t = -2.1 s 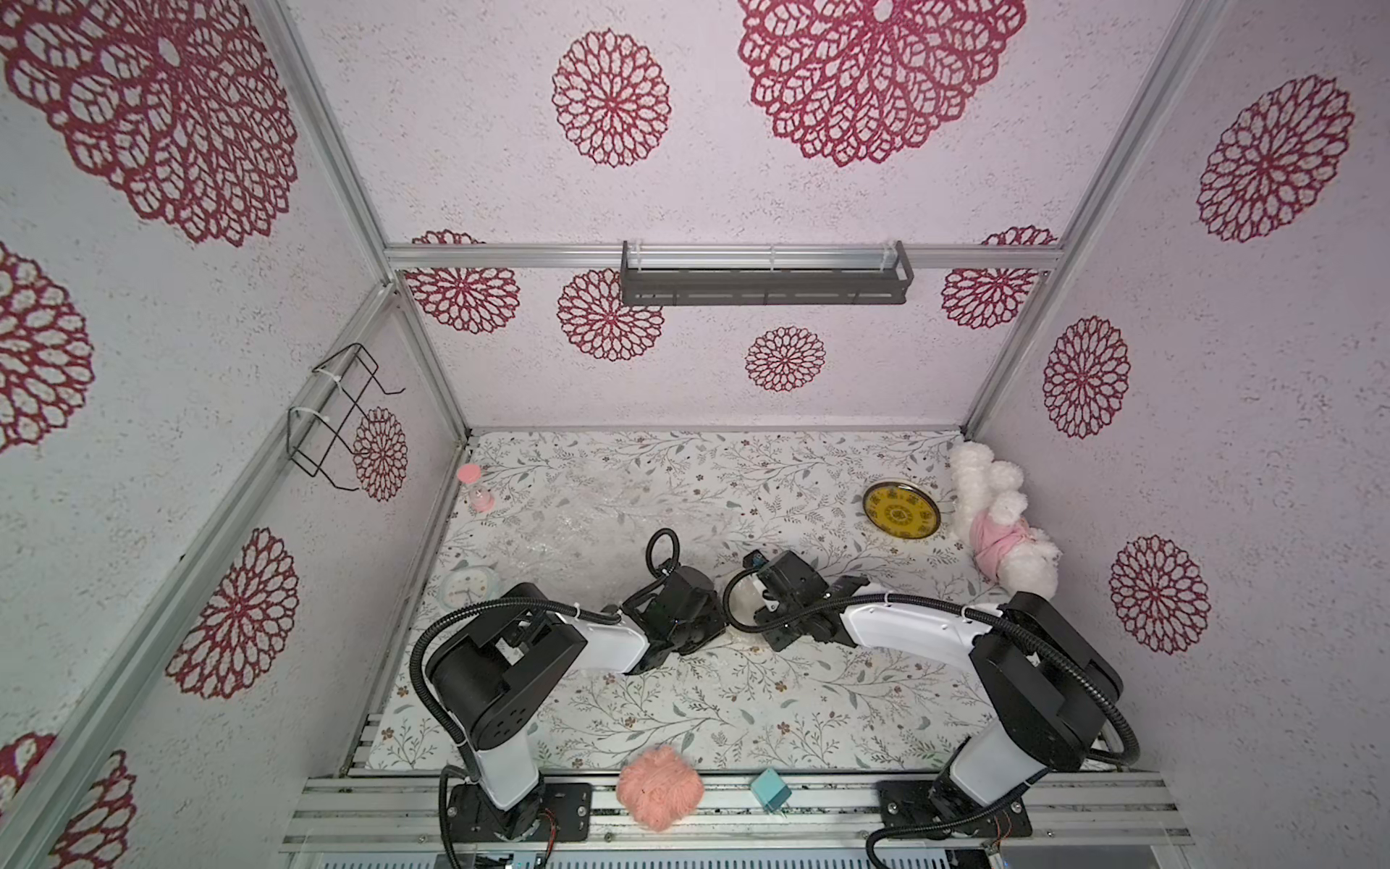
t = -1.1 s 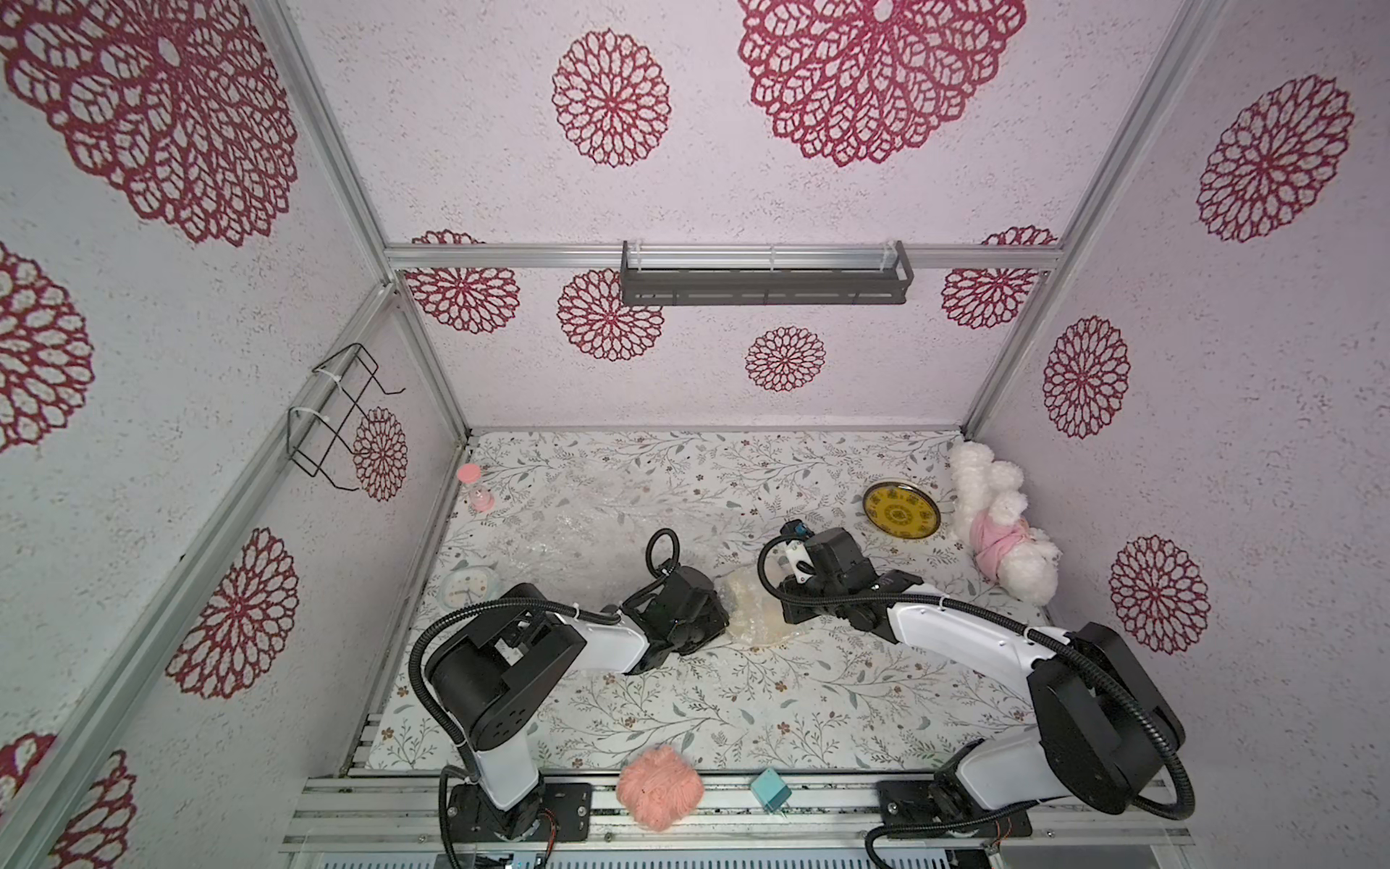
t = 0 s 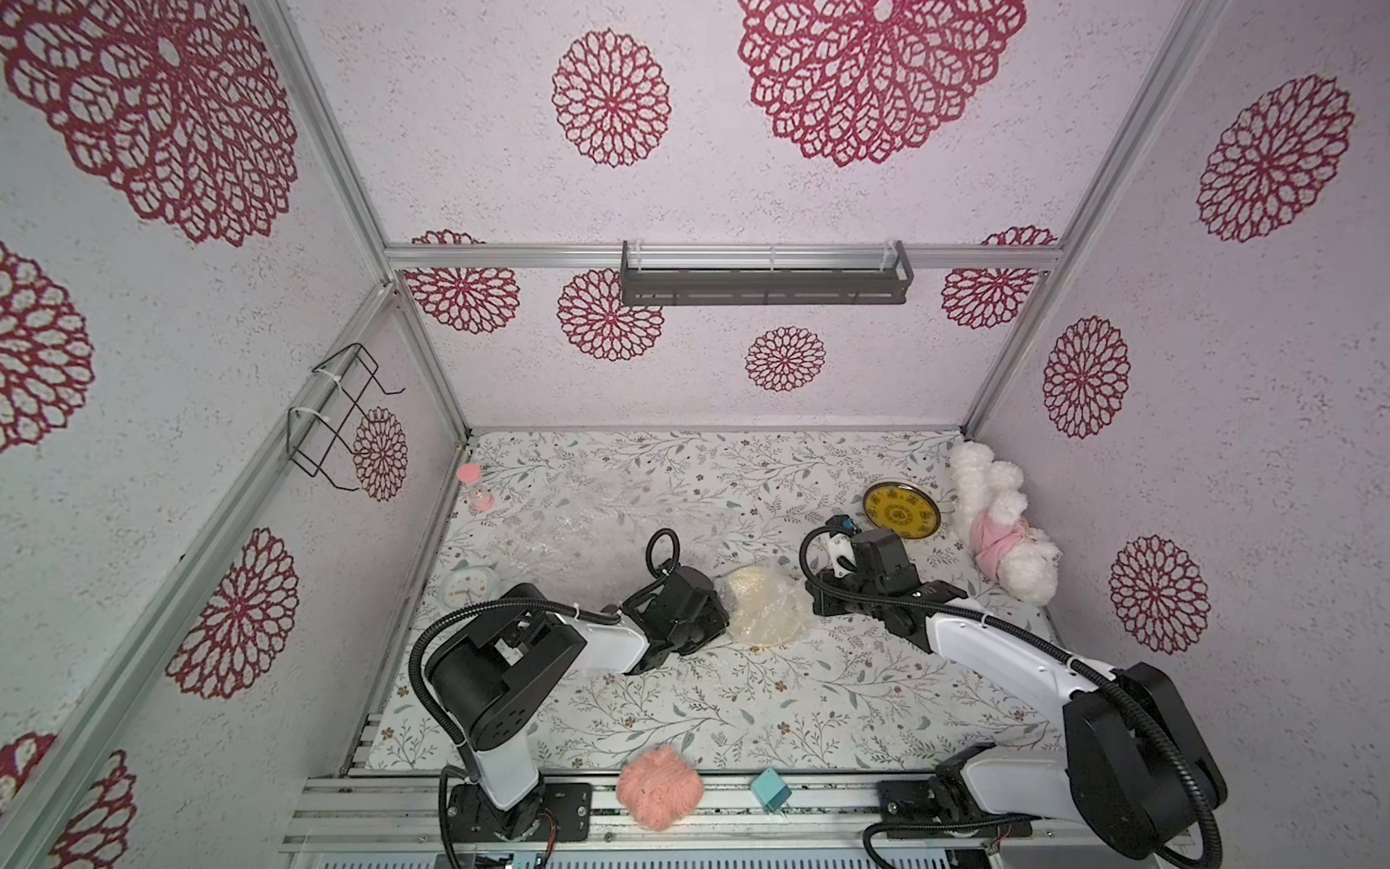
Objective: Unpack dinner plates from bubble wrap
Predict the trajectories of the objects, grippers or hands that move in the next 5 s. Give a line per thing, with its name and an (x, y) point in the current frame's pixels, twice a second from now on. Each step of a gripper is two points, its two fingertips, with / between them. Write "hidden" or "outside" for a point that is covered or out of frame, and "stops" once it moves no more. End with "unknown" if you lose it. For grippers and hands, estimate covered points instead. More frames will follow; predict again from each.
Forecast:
robot's left gripper: (723, 619)/(726, 617) (723, 619)/(726, 617) (723, 620)/(726, 618) (725, 614)/(730, 611) (716, 607)/(739, 598) (714, 590)/(756, 582) (735, 593)/(774, 594) (741, 608)/(779, 613) (750, 596)/(787, 602) (760, 600)/(778, 604) (765, 594)/(771, 595)
robot's right gripper: (807, 585)/(809, 585) (818, 587)/(820, 587) (833, 589)/(838, 590) (849, 581)/(868, 586) (825, 573)/(848, 578) (812, 586)/(835, 592) (822, 595)/(846, 604) (829, 591)/(852, 601) (829, 589)/(853, 599) (832, 585)/(854, 595) (838, 581)/(863, 594)

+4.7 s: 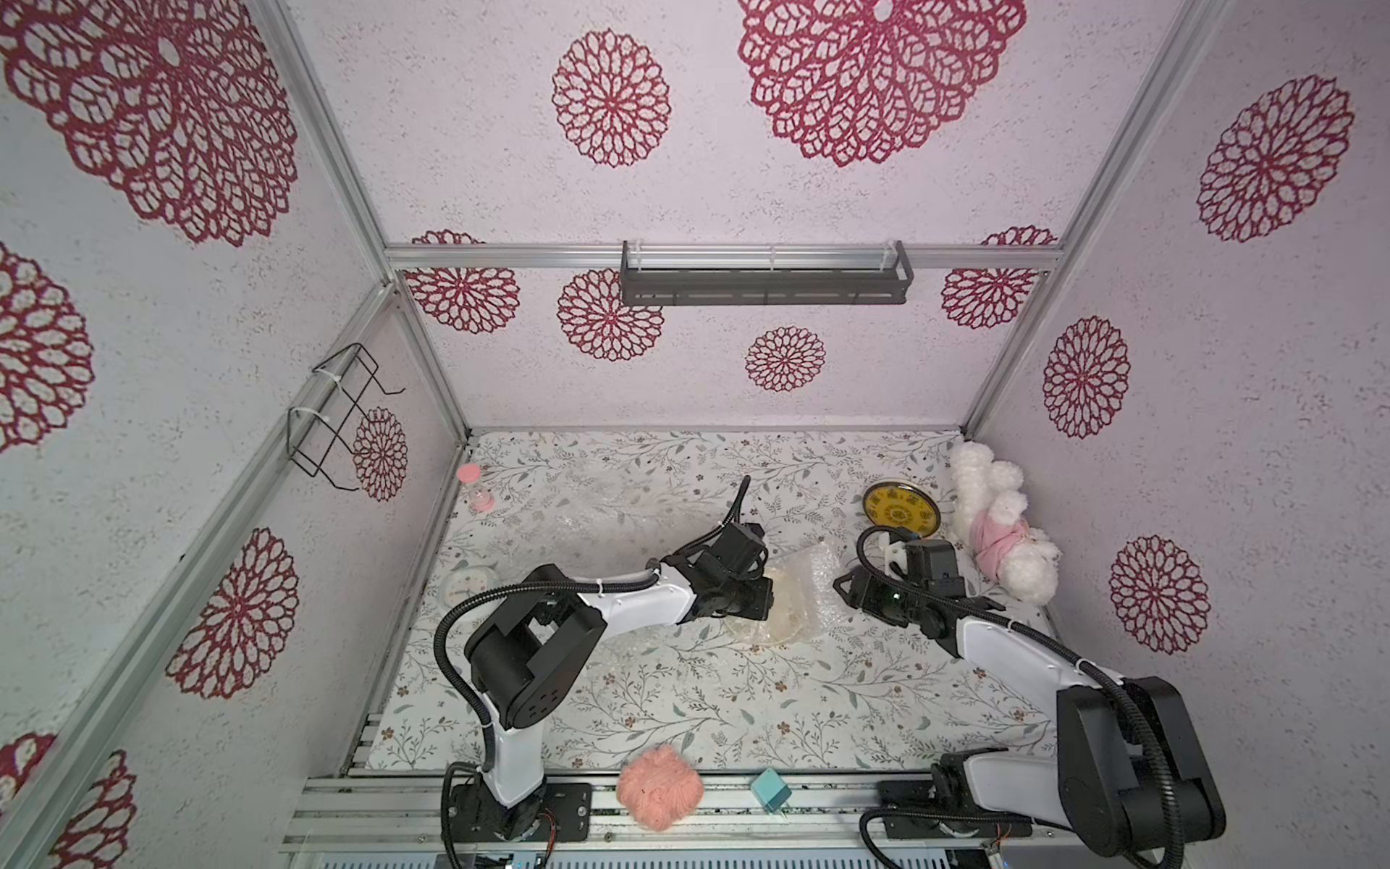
clear bubble wrap sheet: (786, 595) (790, 586) (799, 583) (811, 588) (814, 585) (806, 584) stops
robot's left gripper: (763, 600)/(773, 602) (771, 590)/(776, 591) (802, 607)/(809, 609) (849, 626)/(861, 631) (825, 609)/(857, 623) (741, 540)/(788, 548) (727, 563)/(772, 562) (739, 568)/(786, 571) (728, 581)/(779, 575) (724, 596)/(771, 590) (728, 604)/(766, 602)
robot's right gripper: (835, 583)/(857, 594) (838, 567)/(866, 582) (849, 565)/(887, 586) (871, 576)/(914, 609) (877, 571)/(920, 604) (844, 525)/(888, 546) (812, 578)/(851, 600) (835, 613)/(871, 640) stops

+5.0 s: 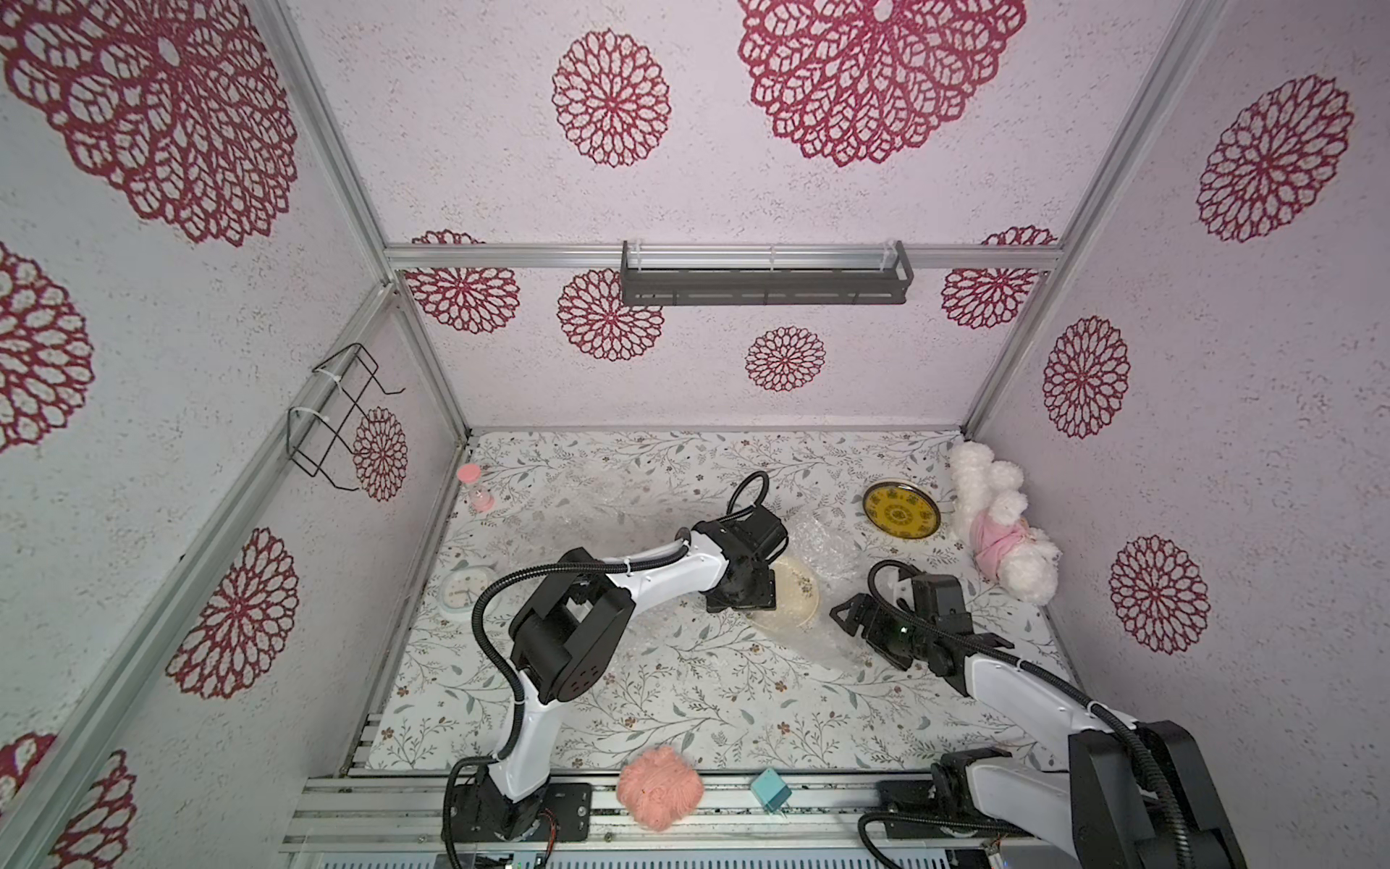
robot's left gripper: (728, 604)/(766, 602) (734, 604)/(745, 603) (724, 615)/(732, 614) (724, 600)/(779, 594) (730, 575)/(785, 573) (720, 591)/(774, 589) (718, 592)/(770, 591) (734, 598)/(747, 597) (724, 610)/(734, 609) (729, 647)/(737, 646) (713, 654)/(726, 653)
robot's right gripper: (832, 613)/(867, 638) (832, 613)/(867, 639) (833, 614)/(868, 639) (834, 617)/(869, 643) (831, 614)/(865, 640) (833, 610)/(866, 636) (835, 609)/(869, 635) (836, 605)/(869, 631) (831, 584)/(864, 610) (830, 582)/(862, 608) (822, 578)/(854, 605)

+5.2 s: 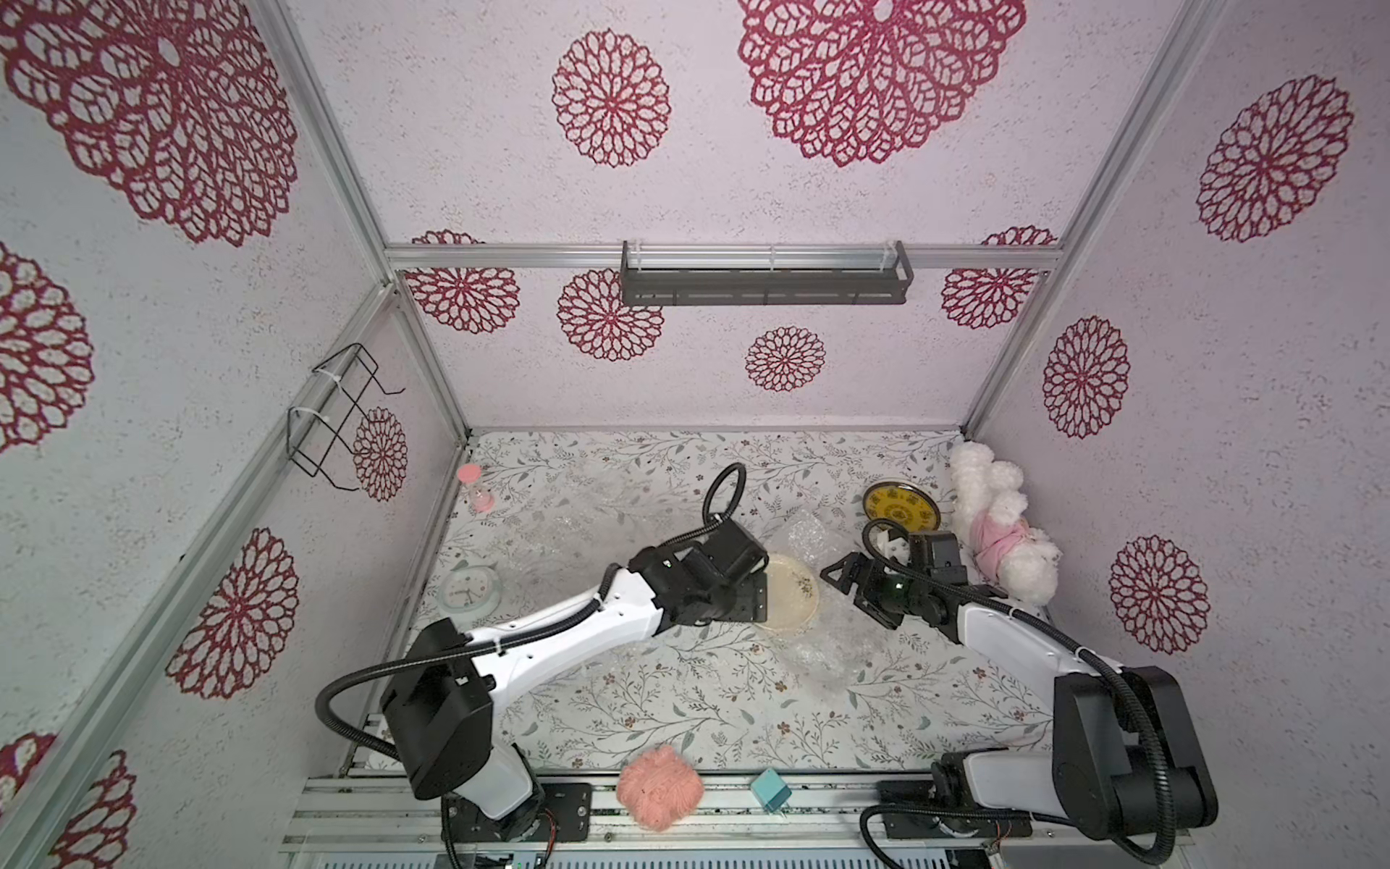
robot's left gripper: (711, 598)/(760, 598) (736, 556)/(784, 590) (769, 574)/(799, 623) (767, 596)/(785, 634) (767, 602)/(778, 630) (772, 613)/(772, 615) (770, 584)/(771, 586) (767, 581)/(768, 582) (754, 561)/(756, 562) (712, 549)/(714, 549) (673, 568)/(675, 568)
robot's right gripper: (822, 574)/(854, 600) (836, 568)/(865, 597) (856, 582)/(883, 615) (857, 582)/(883, 615) (856, 586)/(882, 619) (857, 589)/(884, 621) (858, 588)/(887, 619) (832, 584)/(863, 610) (824, 581)/(855, 607) (823, 587)/(854, 613) (821, 595)/(853, 622)

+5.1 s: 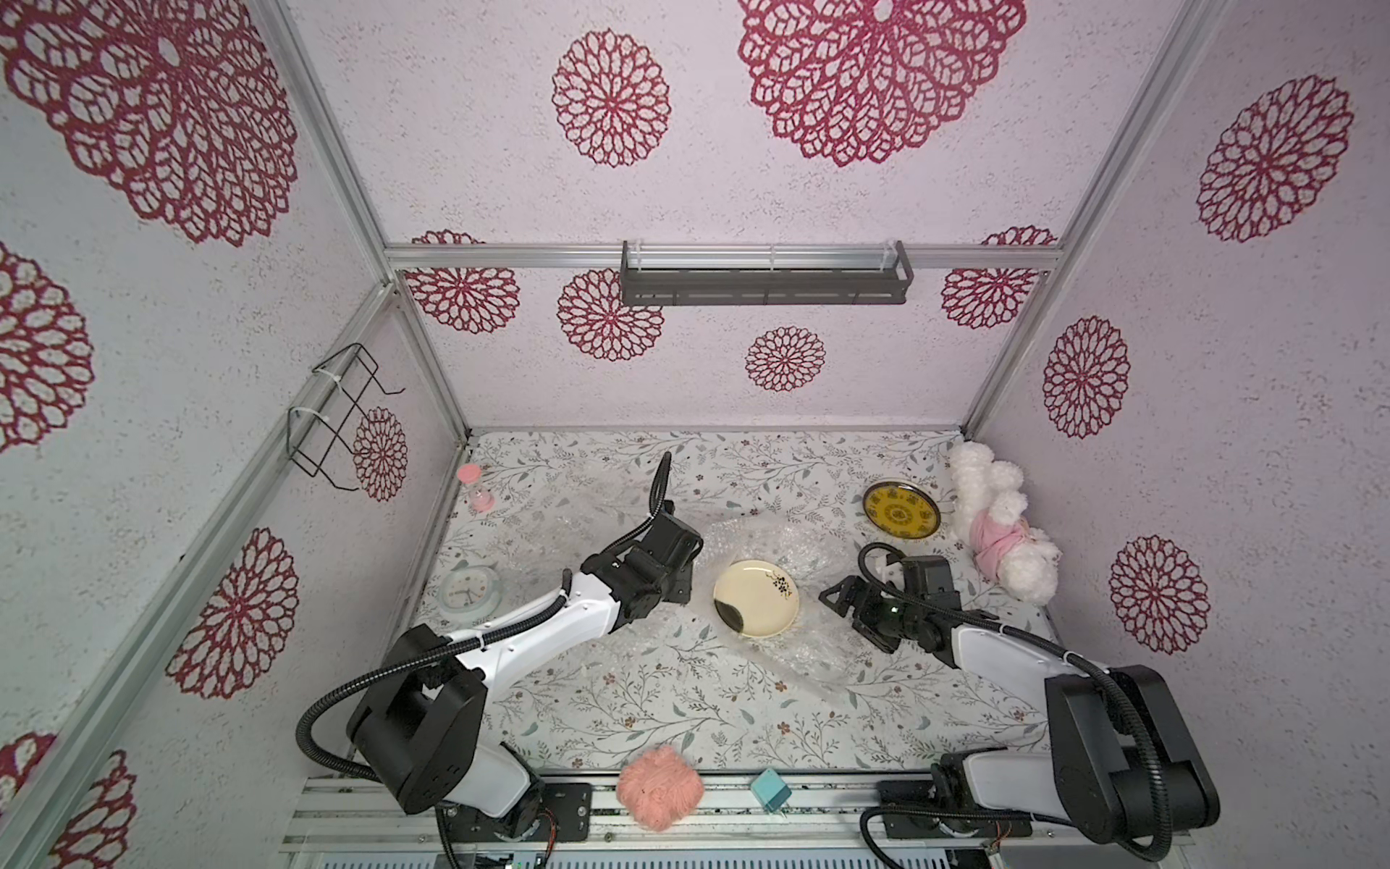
robot's left gripper: (667, 570)/(669, 570) (648, 577)/(650, 577) (621, 573)/(661, 571) (673, 490)/(728, 508) (758, 533)/(797, 574) (758, 559)/(791, 602) (775, 542)/(812, 583) (773, 540)/(812, 572) (779, 551)/(781, 553) (788, 527)/(790, 528) (781, 525)/(783, 526)
robot's right gripper: (821, 596)/(853, 623) (820, 595)/(851, 621) (821, 598)/(854, 624) (823, 582)/(857, 606) (820, 585)/(853, 609) (826, 591)/(857, 619) (833, 590)/(861, 621) (838, 589)/(863, 621) (843, 579)/(869, 611) (842, 551)/(871, 581) (828, 574)/(857, 603)

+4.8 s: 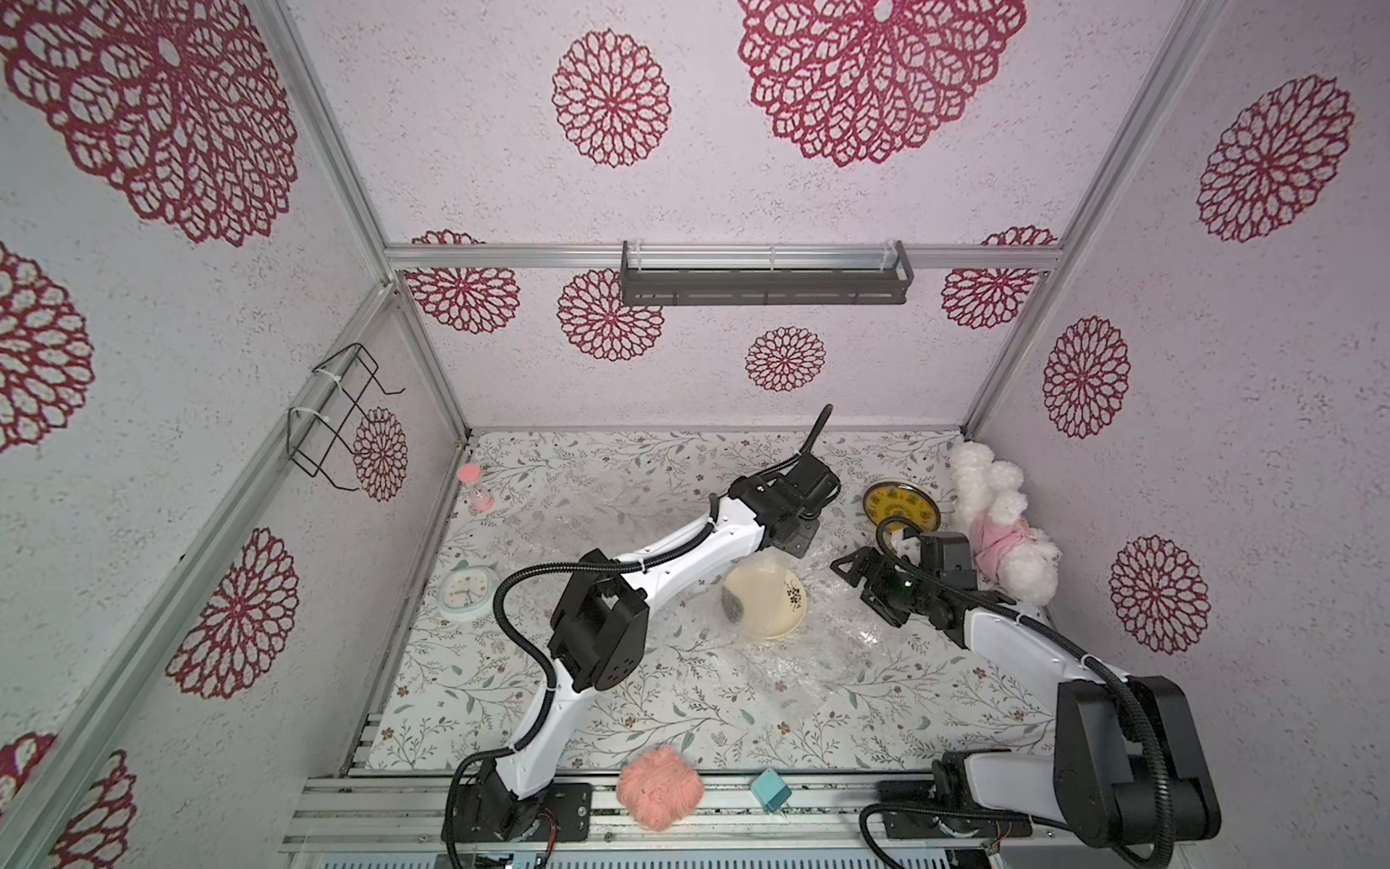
robot's left gripper: (784, 527)/(785, 528) (772, 517)/(774, 518) (750, 512)/(752, 512) (735, 514)/(737, 514) (731, 514)/(732, 515) (706, 514)/(718, 516) (675, 518)/(705, 521) (658, 525)/(710, 527) (658, 554)/(708, 552) stops
robot's right gripper: (832, 565)/(861, 594) (820, 591)/(851, 619) (819, 619)/(851, 649) (811, 606)/(841, 635) (827, 590)/(861, 617) (830, 580)/(867, 605) (829, 578)/(867, 601) (829, 568)/(867, 591) (809, 583)/(844, 606) (807, 594)/(831, 611) (798, 594)/(817, 609)

